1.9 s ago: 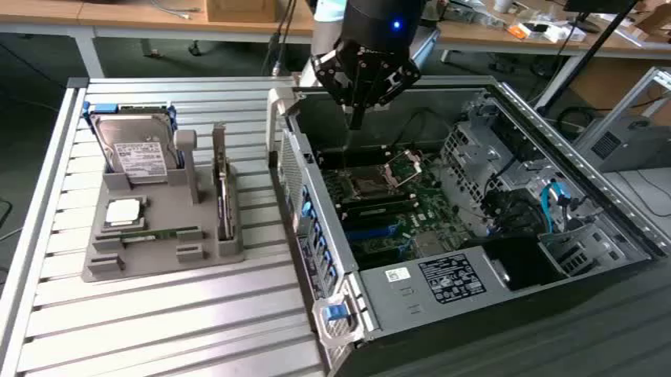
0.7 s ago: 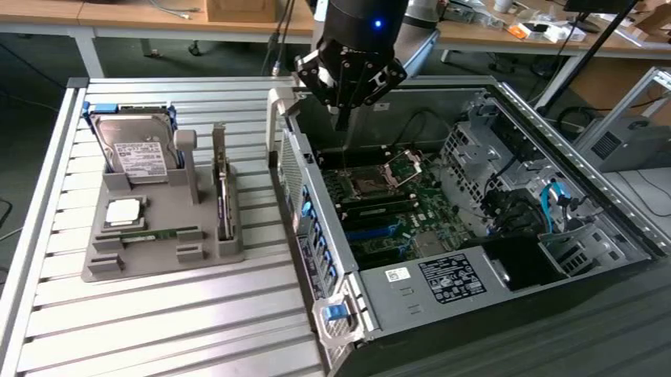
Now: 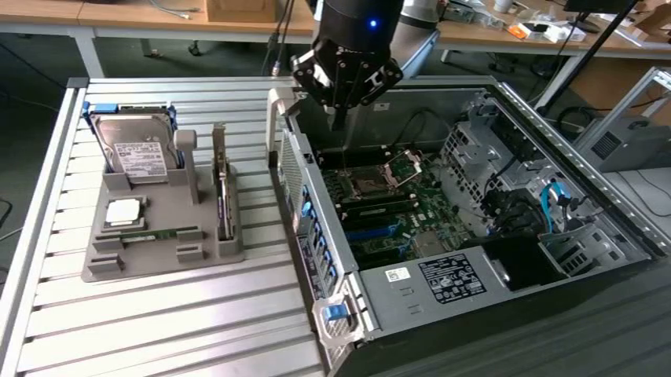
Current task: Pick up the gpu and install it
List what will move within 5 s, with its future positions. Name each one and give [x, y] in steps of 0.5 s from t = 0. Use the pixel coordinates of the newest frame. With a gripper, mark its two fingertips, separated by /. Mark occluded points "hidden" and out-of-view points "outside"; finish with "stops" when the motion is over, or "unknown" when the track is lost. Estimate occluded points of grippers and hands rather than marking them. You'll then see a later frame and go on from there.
gripper: [335, 125]/[335, 125] [333, 125]/[332, 125] [331, 126]/[330, 126] [329, 126]/[328, 126] [327, 126]/[326, 126] [325, 126]/[325, 126] [324, 126]/[323, 126] [322, 126]/[322, 126] [321, 126]/[320, 126] stops

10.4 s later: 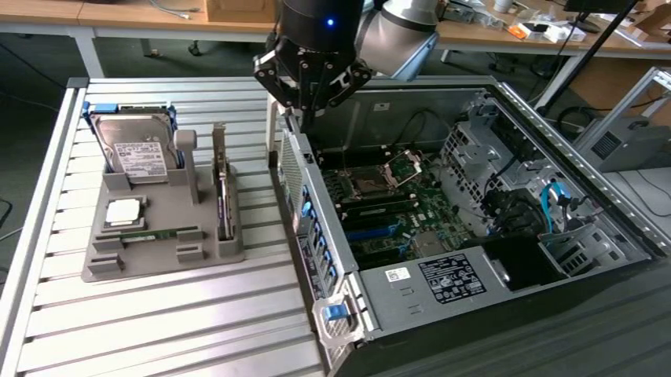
gripper: [305, 128]/[305, 128] [304, 128]/[303, 128] [301, 128]/[301, 128] [299, 128]/[299, 128] [296, 128]/[296, 128] [294, 128]/[293, 128] [291, 129]/[290, 129] [288, 129]/[287, 129] [285, 129]/[285, 129] stops

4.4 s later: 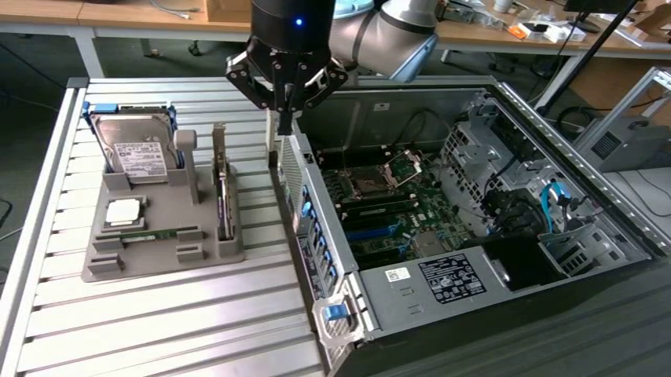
gripper: [283, 129]/[283, 129] [281, 129]/[281, 129] [278, 130]/[278, 130] [276, 130]/[275, 130] [274, 130]/[273, 130] [270, 130]/[270, 131] [267, 131]/[267, 131] [264, 131]/[263, 131] [262, 131]/[262, 131] stops

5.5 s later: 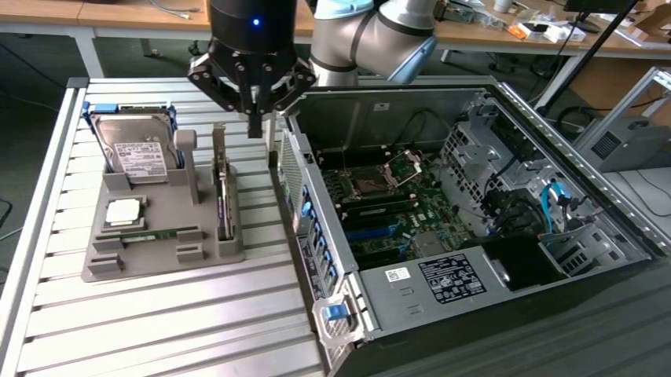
gripper: [255, 132]/[254, 132] [253, 132]/[252, 132] [250, 132]/[250, 132] [248, 132]/[248, 132] [245, 133]/[245, 133] [243, 133]/[242, 133] [240, 133]/[240, 133] [237, 133]/[236, 133] [234, 134]/[234, 134] stops

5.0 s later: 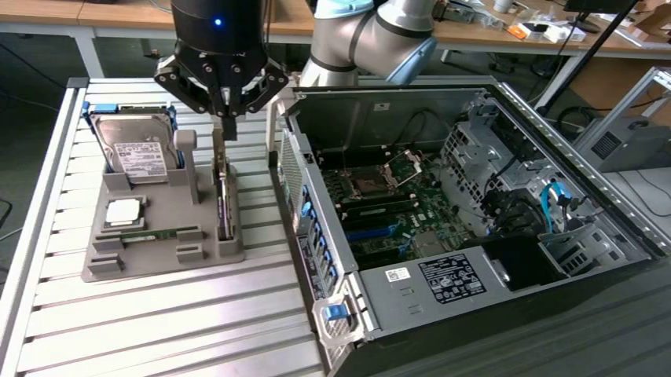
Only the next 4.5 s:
gripper: [230, 134]/[229, 134] [228, 134]/[227, 134] [225, 135]/[225, 135] [221, 135]/[220, 135] [216, 135]/[216, 135] [214, 136]/[213, 136] [213, 136]/[213, 136] [213, 136]/[213, 136] [219, 136]/[208, 136] [230, 134]/[196, 135]

